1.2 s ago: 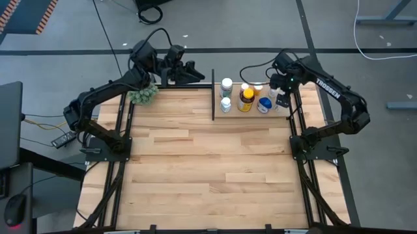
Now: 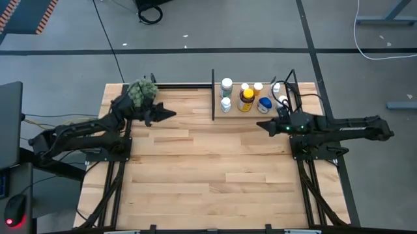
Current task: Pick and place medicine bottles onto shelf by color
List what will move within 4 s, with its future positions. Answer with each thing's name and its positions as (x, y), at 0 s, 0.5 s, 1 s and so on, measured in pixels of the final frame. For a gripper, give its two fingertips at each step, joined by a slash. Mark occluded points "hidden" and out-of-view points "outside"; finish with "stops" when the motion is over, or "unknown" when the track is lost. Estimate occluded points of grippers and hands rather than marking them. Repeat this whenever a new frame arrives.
robot's left gripper: (176, 113)/(176, 113) (174, 126)/(174, 126) (174, 141)/(174, 141) (163, 135)/(163, 135) stops
robot's right gripper: (257, 123)/(257, 123) (254, 127)/(254, 127) (254, 131)/(254, 131) (262, 128)/(262, 128) (261, 133)/(261, 133) (258, 136)/(258, 136) (271, 117)/(271, 116) (311, 99)/(311, 99) (311, 99)/(311, 99)

